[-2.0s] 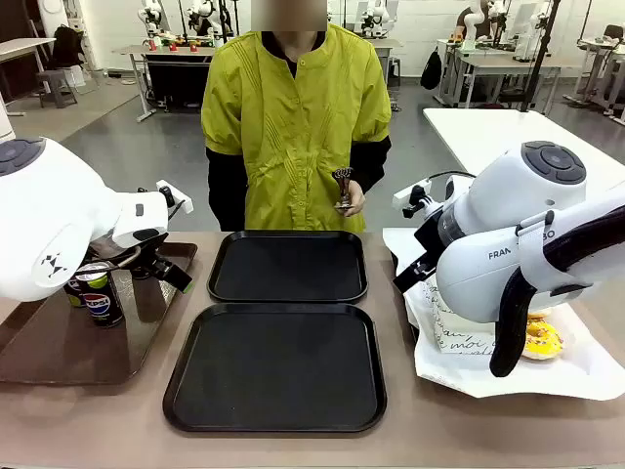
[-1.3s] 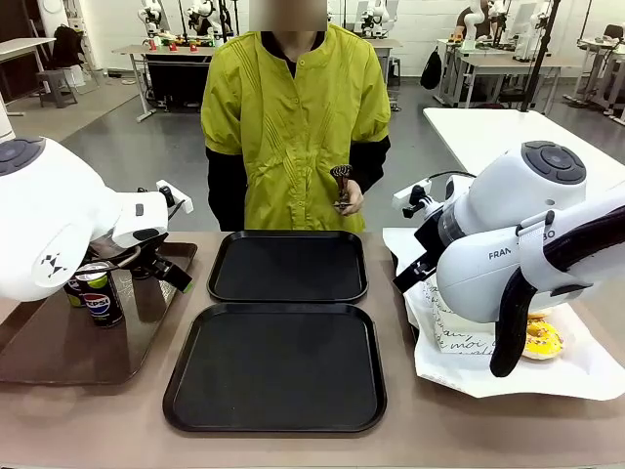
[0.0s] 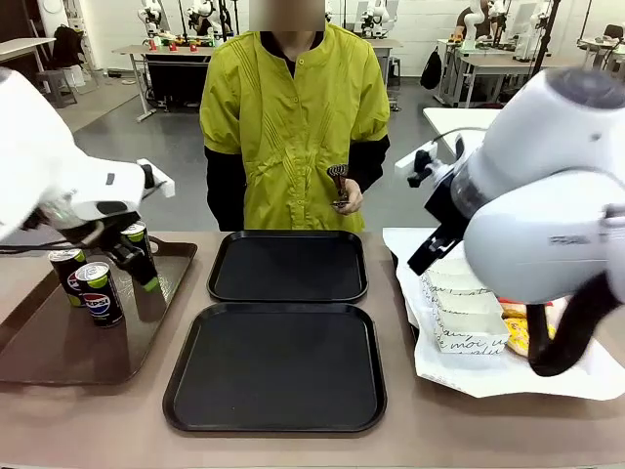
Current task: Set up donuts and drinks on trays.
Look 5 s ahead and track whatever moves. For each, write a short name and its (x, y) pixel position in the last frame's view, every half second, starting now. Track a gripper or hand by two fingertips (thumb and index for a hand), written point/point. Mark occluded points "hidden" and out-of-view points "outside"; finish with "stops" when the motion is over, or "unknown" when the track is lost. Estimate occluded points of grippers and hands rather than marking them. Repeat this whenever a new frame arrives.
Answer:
metal tongs: (340, 187) (339, 188) (338, 189) (338, 189) (348, 190) (396, 192) (443, 193) (489, 198) (530, 218) (536, 219) (519, 209)
chocolate donut: hidden (498, 269) (498, 269) (498, 269) (498, 269) (498, 269) (498, 269) (498, 269) (498, 269) (497, 256) (496, 234)
hand on the left: outside outside outside outside outside outside outside outside (248, 233)/(240, 239) (290, 238)/(282, 245) (359, 246)/(352, 254)
hand on the right: (345, 188)/(338, 207) (344, 189)/(337, 208) (343, 190)/(336, 209) (343, 190)/(336, 209) (352, 189)/(347, 208) (394, 187)/(396, 205) (435, 185)/(446, 202) (478, 187)/(495, 204) (524, 209)/(542, 229) (531, 212)/(550, 229) (511, 202)/(533, 213)
robot's left gripper: (150, 286)/(119, 259) (104, 284)/(74, 254) (118, 282)/(88, 262) (50, 215)/(54, 246) (27, 218)/(32, 265) outside outside outside outside outside (3, 200)/outside
robot's right gripper: (453, 240)/(418, 269) (491, 239)/(454, 276) (479, 241)/(441, 268) (528, 219)/(516, 199) (589, 276)/(586, 242) (602, 296)/(607, 260) outside outside stops

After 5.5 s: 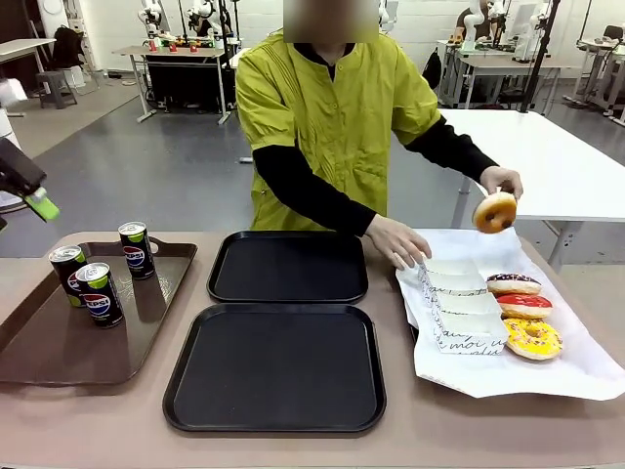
metal tongs: (501, 198) (462, 182) (424, 165) (337, 182) (327, 189) (352, 177) (372, 172) (380, 174) (373, 178) (359, 182) (345, 180)
chocolate donut: (495, 212) (449, 184) (403, 156) (286, 184) (274, 208) (281, 229) (304, 291) (332, 373) (330, 383) stops
white paper box with script: (449, 274) (392, 244) (334, 214) (281, 221) (275, 221) (282, 245) (304, 307) (331, 384) (332, 392) stops
hand on the left: (429, 255)/(422, 263) (369, 227)/(368, 240) (310, 199)/(313, 217) (266, 202)/(260, 217) (259, 198)/(253, 217) (261, 220)/(257, 241) (279, 278)/(276, 304) (305, 343)/(295, 375) (289, 284)/(276, 307) (269, 202)/(262, 212) outside
hand on the right: (492, 192)/(516, 197) (463, 177)/(476, 190) (434, 162)/(436, 183) (347, 176)/(349, 191) (333, 177)/(331, 192) (348, 176)/(348, 194) (363, 175)/(364, 193) (370, 174)/(372, 192) (363, 178)/(363, 197) (351, 182)/(348, 202) (336, 179)/(334, 199)
robot's left gripper: (49, 215)/(4, 228) (89, 251)/(36, 254) (100, 249)/(49, 252) (101, 249)/(50, 252) (107, 257)/(53, 259) (111, 273)/(59, 276) (120, 277)/(69, 280) (124, 284)/(76, 286) (123, 288)/(75, 289) (118, 292)/(82, 293) (115, 293)/(86, 293)

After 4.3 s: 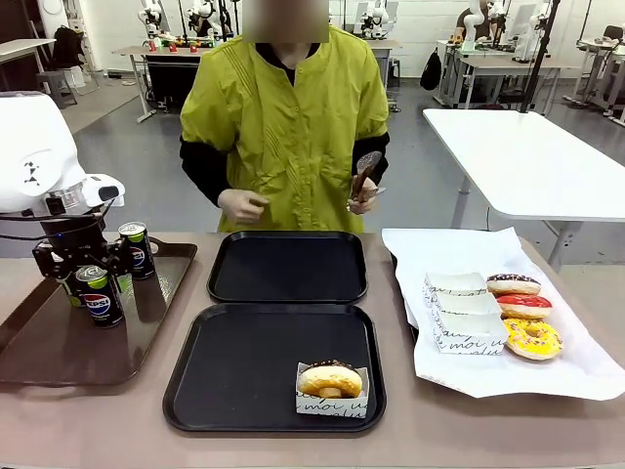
Pepsi can: (100, 295) (98, 296) (92, 293) (47, 263) (34, 258) (54, 260) (149, 298) (241, 333) stops
metal tongs: (364, 183) (351, 181) (340, 180) (351, 182) (433, 199) (529, 217) (550, 229) (551, 234) (520, 219) (461, 204) (442, 192)
chocolate donut with white sprinkles: (513, 286) (513, 286) (513, 286) (513, 286) (513, 286) (513, 286) (512, 285) (510, 281) (501, 240) (476, 196) (461, 176)
hand on the left: (269, 202)/(262, 212) outside outside outside outside outside outside outside outside outside (376, 244)/(374, 259)
hand on the right: (356, 184)/(353, 203) (342, 180)/(339, 200) (334, 180)/(332, 200) (350, 185)/(351, 205) (441, 189)/(453, 206) (527, 206)/(544, 226) (545, 221)/(560, 242) (546, 229)/(559, 250) (519, 207)/(534, 220) (454, 200)/(456, 214) (433, 193)/(432, 207)
robot's left gripper: (110, 294)/(93, 295) (104, 294)/(99, 294) (112, 292)/(82, 293) (72, 261)/(35, 260) (55, 252)/(16, 250) (69, 256)/(30, 254) (201, 315)/(168, 307) (261, 334)/(232, 324) (260, 325)/(231, 318) (265, 327)/(225, 316) (268, 326)/(225, 314)

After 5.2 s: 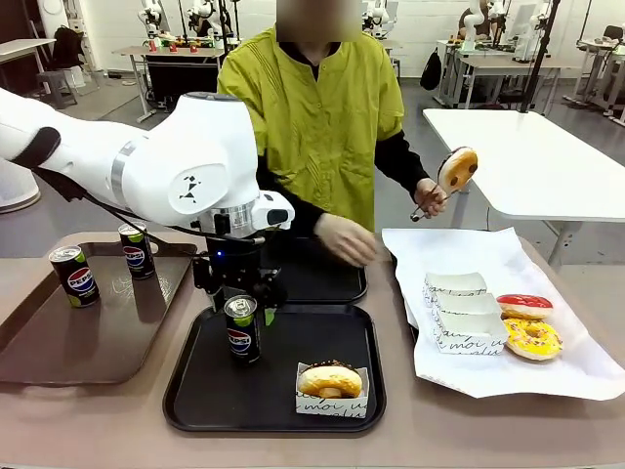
metal tongs: (439, 187) (438, 185) (433, 183) (400, 183) (342, 178) (330, 193) (340, 192) (382, 179) (390, 175) (391, 173) (380, 174)
chocolate donut with white sprinkles: (457, 170) (457, 167) (449, 162) (407, 159) (309, 160) (277, 204) (279, 210) (289, 223) (320, 255) (336, 267) (336, 267)
white paper box with script: (456, 290) (457, 290) (403, 242) (267, 223) (273, 215) (274, 221) (277, 224) (286, 237) (318, 268) (334, 278) (334, 278)
hand on the left: (376, 244)/(374, 259) (429, 273)/(436, 291) (380, 226)/(385, 246) (254, 202)/(249, 224) (259, 196)/(254, 214) (257, 197)/(254, 214) (260, 204)/(255, 219) (269, 216)/(265, 233) (297, 249)/(298, 268) (302, 251)/(302, 270) (263, 209)/(262, 215)
hand on the right: (430, 191)/(430, 204) (427, 188)/(428, 202) (421, 187)/(422, 201) (394, 191)/(396, 206) (353, 177)/(353, 191) (335, 182)/(330, 196) (344, 183)/(342, 200) (376, 181)/(378, 199) (384, 176)/(385, 193) (385, 174)/(386, 192) (373, 175)/(376, 194)
robot's left gripper: (268, 322)/(223, 309) (227, 315)/(175, 300) (156, 299)/(101, 286) (138, 290)/(81, 280) (140, 290)/(83, 280) (109, 210)/(53, 210) (68, 213)/(12, 217) (63, 216)/(7, 219) (62, 218)/(6, 222) (74, 236)/(22, 239) (83, 250)/(33, 254)

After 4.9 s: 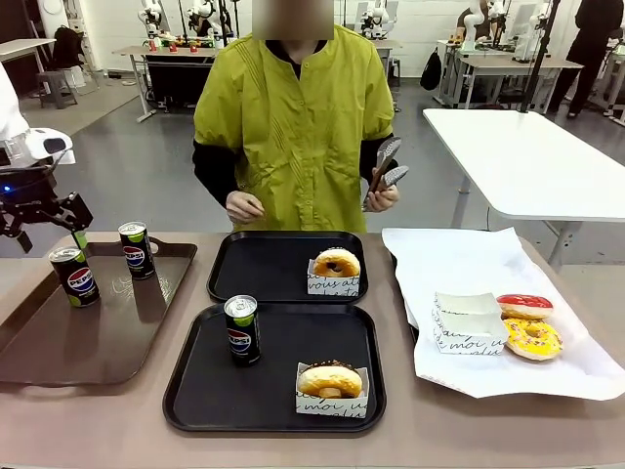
Pepsi can: (74, 277) (74, 277) (74, 277) (74, 277) (73, 277) (72, 278) (52, 264) (9, 254) (3, 258) (62, 238) (55, 247)
metal tongs: (383, 175) (367, 172) (352, 170) (347, 169) (357, 171) (384, 175) (459, 194) (548, 230) (572, 257) (568, 245) (527, 220)
red glazed donut: (524, 307) (524, 307) (524, 307) (524, 307) (524, 307) (524, 307) (524, 307) (524, 307) (523, 308) (518, 294) (493, 249)
hand on the right: (376, 176)/(379, 194) (361, 173)/(364, 192) (345, 172)/(348, 190) (340, 171)/(343, 189) (350, 173)/(354, 190) (382, 185)/(385, 196) (465, 184)/(484, 201) (542, 222)/(558, 243) (564, 255)/(578, 277) (561, 238)/(574, 258) (519, 215)/(531, 234)
robot's left gripper: (81, 248)/(31, 251) (88, 256)/(41, 260) (90, 267)/(43, 270) (93, 272)/(48, 275) (78, 278)/(72, 279) (75, 276)/(74, 277) (73, 262)/(42, 264) (12, 242)/outside (13, 248)/outside (77, 232)/(42, 231) (164, 236)/(135, 232)

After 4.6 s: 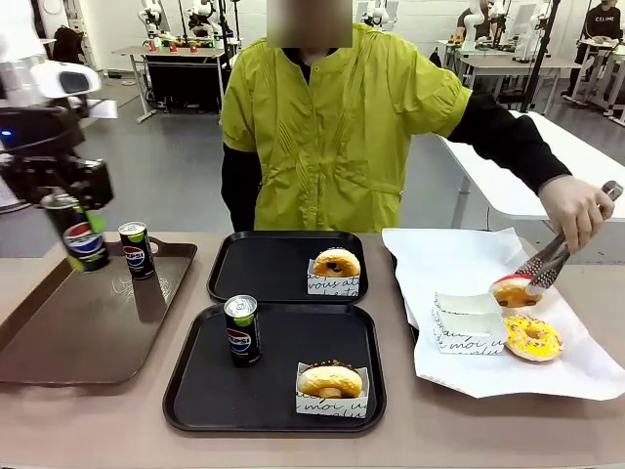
Pepsi can: (77, 233) (50, 251) (22, 269) (0, 285) (0, 283) (0, 283) (91, 255) (170, 234) (207, 240) (196, 244) (71, 241)
metal tongs: (566, 241) (517, 215) (467, 189) (429, 168) (431, 167) (407, 169) (370, 170) (340, 171) (343, 168) (366, 152) (381, 149)
red glazed donut: (517, 291) (487, 238) (457, 186) (436, 144) (436, 142) (414, 138) (351, 148) (298, 161) (291, 186) (303, 212) (324, 233)
white paper box with script: (467, 312) (467, 312) (467, 312) (467, 312) (457, 296) (341, 190) (306, 197) (280, 204) (286, 207) (304, 224) (326, 243)
hand on the left: outside outside outside (445, 292)/(438, 303) (438, 277)/(439, 301) (318, 174)/(320, 190) (289, 179)/(287, 194) (266, 184)/(261, 199) (270, 189)/(269, 201) (279, 205)/(282, 218) (285, 214)/(284, 228)
hand on the right: (560, 233)/(573, 252) (509, 211)/(520, 229) (458, 189)/(467, 206) (417, 172)/(424, 188) (418, 171)/(425, 187) (400, 175)/(406, 191) (372, 171)/(374, 183) (350, 166)/(349, 177) (349, 160)/(351, 173) (372, 149)/(374, 165) (379, 149)/(385, 167)
robot's left gripper: (97, 231)/(63, 228) (178, 239)/(150, 235) (167, 254)/(139, 250) outside outside outside (48, 247)/(17, 242) (189, 232)/(161, 225) (231, 240)/(206, 231) (230, 246)/(205, 239) (63, 230)/(30, 225)

